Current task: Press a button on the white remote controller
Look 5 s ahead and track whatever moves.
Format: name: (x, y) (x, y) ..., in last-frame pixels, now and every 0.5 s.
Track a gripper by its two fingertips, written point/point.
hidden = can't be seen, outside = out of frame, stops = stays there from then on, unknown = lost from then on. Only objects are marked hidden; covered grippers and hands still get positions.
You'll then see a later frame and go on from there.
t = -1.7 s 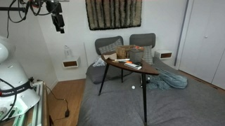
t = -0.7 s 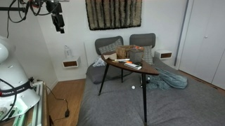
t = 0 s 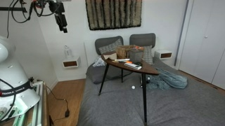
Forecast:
gripper: (66, 33)/(62, 31) (80, 33)/(79, 30) (88, 35)/(91, 32) (97, 40)/(103, 35) (100, 41)/(106, 36) (104, 42)/(109, 37) (114, 48)/(118, 45) (121, 54)/(121, 53) (122, 60)/(122, 60) (122, 60)/(122, 60) (124, 62)/(124, 62)

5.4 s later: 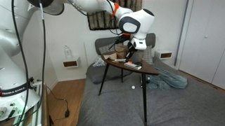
gripper: (126, 62)/(127, 62) (128, 63)/(128, 63) (129, 64)/(129, 64) (129, 64)/(129, 64) (129, 64)/(129, 64) (129, 64)/(129, 64) (130, 63)/(130, 63) (132, 63)/(133, 63) (133, 64)/(133, 64) stops

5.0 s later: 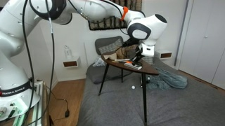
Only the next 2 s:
gripper: (133, 66)/(133, 66) (134, 63)/(134, 63) (131, 61)/(131, 60) (126, 61)/(128, 57) (120, 62)/(120, 54)

